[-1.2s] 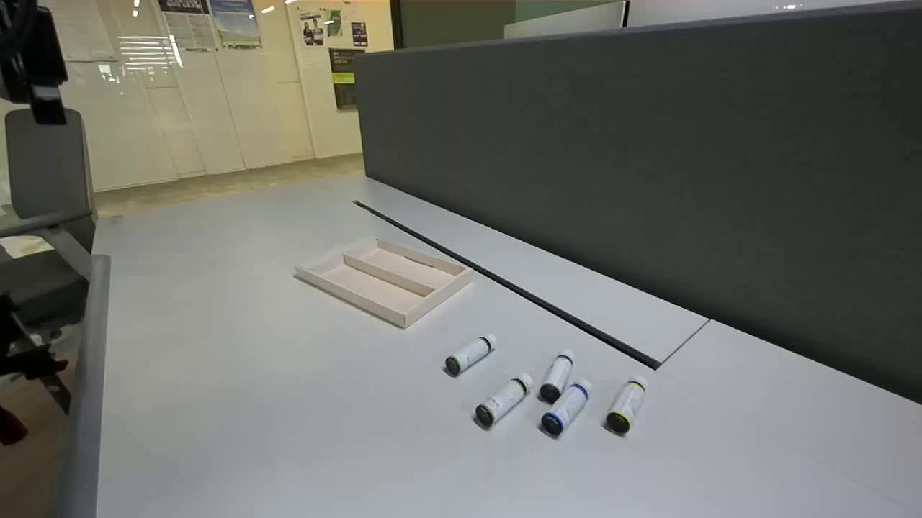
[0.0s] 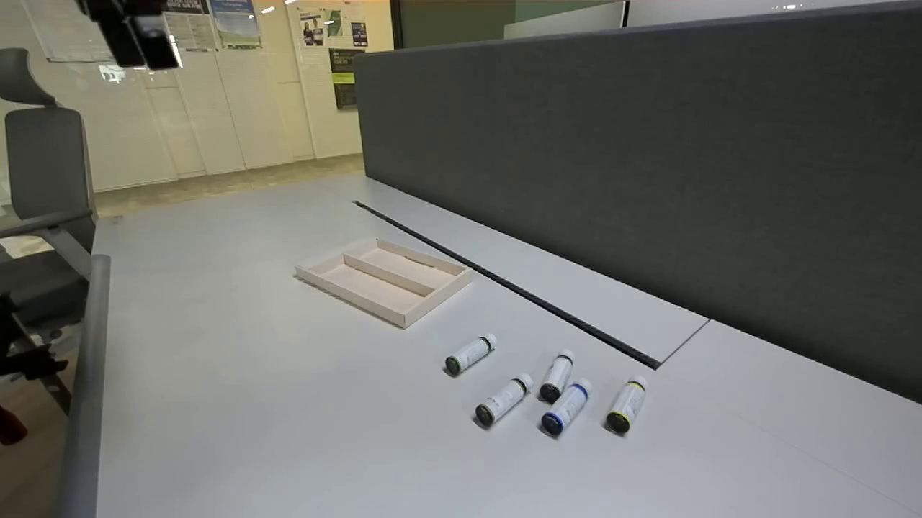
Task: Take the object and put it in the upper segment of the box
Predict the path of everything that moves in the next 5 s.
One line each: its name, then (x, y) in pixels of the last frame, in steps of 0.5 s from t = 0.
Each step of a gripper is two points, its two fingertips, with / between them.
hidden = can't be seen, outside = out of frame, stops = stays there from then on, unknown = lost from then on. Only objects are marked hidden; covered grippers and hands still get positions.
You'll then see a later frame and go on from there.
black two-finger gripper: (131, 65)/(164, 68) outside outside outside (334, 128)/(389, 135) (409, 231)/(464, 248) (428, 251)/(482, 279) (428, 273)/(474, 306) (438, 297)/(474, 324) (450, 320)/(474, 341) (461, 344)/(474, 358)

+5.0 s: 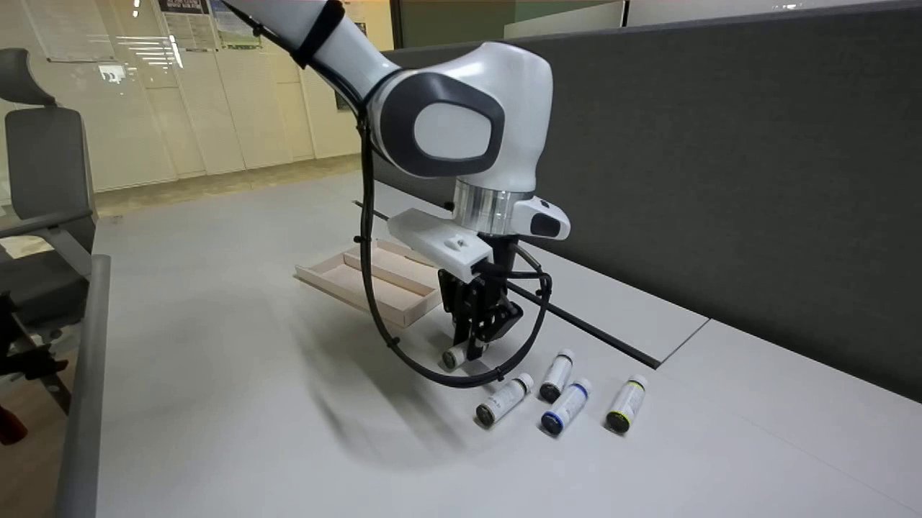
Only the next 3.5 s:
small white bottle with green ends: (465, 350) (460, 307) (454, 265) (441, 259) (436, 269) (440, 271) (444, 273) (447, 275)
black two-finger gripper: (461, 344)/(474, 358) (454, 304)/(467, 315) (448, 263)/(460, 272) (435, 258)/(446, 267) (429, 268)/(441, 276) (432, 270)/(445, 278) (435, 273)/(449, 279) (438, 275)/(452, 281)

